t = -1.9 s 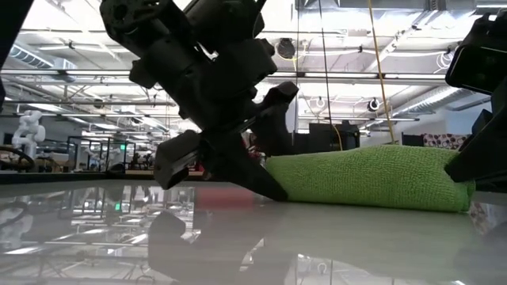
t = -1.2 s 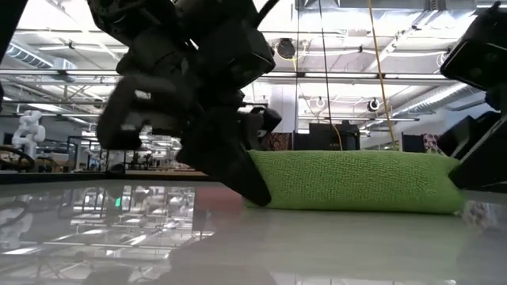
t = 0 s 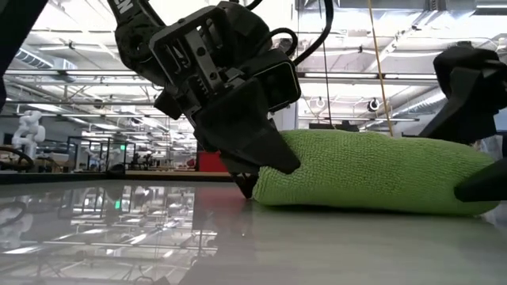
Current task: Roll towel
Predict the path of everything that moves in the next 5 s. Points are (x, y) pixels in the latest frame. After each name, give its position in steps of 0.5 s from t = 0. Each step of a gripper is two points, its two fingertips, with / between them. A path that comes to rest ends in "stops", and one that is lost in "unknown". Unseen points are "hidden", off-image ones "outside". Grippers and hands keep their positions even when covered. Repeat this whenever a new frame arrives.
green towel: (374, 173) (366, 179) (379, 178) (366, 178) (361, 184) (358, 182) (363, 179) (360, 178) (358, 180) (339, 184) (330, 184)
robot's left gripper: (273, 209)/(272, 207) (272, 213)/(268, 207) (268, 160)/(247, 151) (284, 100)/(252, 120) (277, 176)/(242, 213) (265, 204)/(259, 211) (261, 213)/(259, 213) (268, 200)/(267, 198) (272, 192)/(270, 190) (270, 185)/(268, 182) (264, 196)/(245, 192)
robot's right gripper: (451, 193)/(407, 157) (441, 222)/(431, 215) (468, 213)/(466, 213) (440, 204)/(438, 205) (429, 191)/(427, 192) (417, 180)/(411, 184) (468, 142)/(406, 146) (472, 170)/(416, 141) (449, 203)/(400, 160) (413, 218)/(403, 210) (415, 220)/(412, 220)

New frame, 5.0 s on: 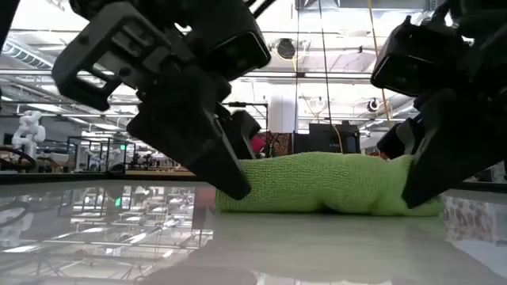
green towel: (330, 184) (331, 182) (332, 179) (342, 180) (355, 182) (365, 180) (362, 175) (349, 177) (330, 181) (322, 181) (330, 175)
robot's left gripper: (264, 196)/(245, 192) (242, 139)/(217, 161) (255, 155)/(232, 190) (267, 168)/(249, 199) (269, 206)/(253, 225) (256, 220)/(253, 221) (255, 203)/(252, 202) (256, 192)/(254, 188) (254, 184)/(251, 180) (269, 180)/(264, 173) (284, 130)/(268, 122)
robot's right gripper: (415, 220)/(412, 220) (412, 200)/(411, 201) (398, 192)/(397, 193) (401, 186)/(400, 188) (421, 181)/(406, 191) (487, 181)/(430, 182) (505, 129)/(436, 117) (440, 195)/(384, 141) (416, 208)/(393, 183) (413, 214)/(412, 213) (439, 205)/(436, 204)

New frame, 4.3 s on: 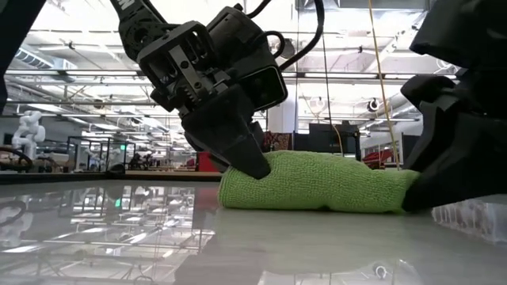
green towel: (318, 183) (327, 177) (336, 171) (352, 173) (355, 174) (354, 179) (353, 181) (345, 177) (335, 177) (322, 179) (321, 176)
robot's left gripper: (265, 177)/(262, 173) (280, 179)/(264, 165) (278, 78)/(254, 84) (297, 125)/(276, 149) (318, 133)/(289, 174) (289, 179)/(271, 201) (279, 200)/(277, 202) (270, 200)/(269, 200) (268, 199)/(266, 198) (270, 199)/(266, 196) (273, 164)/(255, 162)
robot's right gripper: (407, 211)/(399, 202) (439, 212)/(436, 211) (423, 198)/(421, 198) (433, 189)/(431, 191) (434, 192)/(433, 194) (430, 193)/(428, 195) (440, 184)/(421, 193) (467, 122)/(405, 118) (419, 192)/(385, 157) (396, 213)/(387, 204) (401, 222)/(399, 220)

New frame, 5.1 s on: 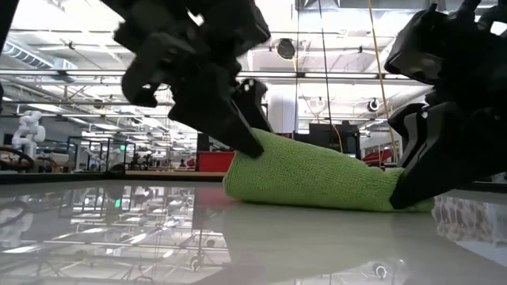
green towel: (322, 175) (323, 179) (323, 183) (327, 183) (330, 177) (322, 173) (315, 177) (308, 181) (294, 182) (273, 178) (264, 176)
robot's left gripper: (276, 150)/(258, 152) (274, 115)/(247, 139) (261, 187)/(227, 213) (243, 213)/(239, 215) (245, 209)/(242, 208) (246, 202)/(244, 200) (247, 201)/(246, 199) (246, 202)/(243, 198) (236, 169)/(226, 162) (197, 104)/(182, 99) (152, 62)/(134, 57)
robot's right gripper: (407, 220)/(405, 219) (401, 200)/(399, 200) (387, 189)/(386, 190) (391, 191)/(389, 192) (391, 131)/(385, 139) (416, 94)/(389, 101) (356, 149)/(345, 146) (332, 195)/(331, 194) (327, 203)/(326, 203) (295, 196)/(295, 196) (284, 168)/(283, 170)

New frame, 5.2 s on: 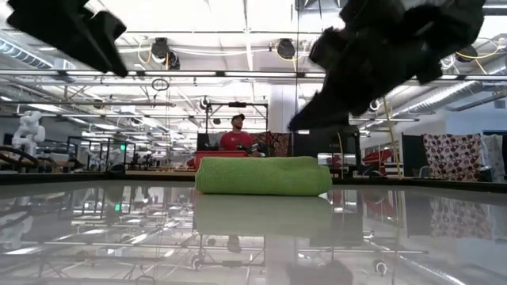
robot's left gripper: (132, 73)/(115, 70) (112, 104)/(95, 97) (111, 123)/(96, 116) (106, 139)/(91, 135) stops
robot's right gripper: (291, 131)/(288, 136) (379, 28)/(362, 45) (438, 75)/(422, 90) (485, 119)/(456, 130) (481, 100)/(452, 114) stops

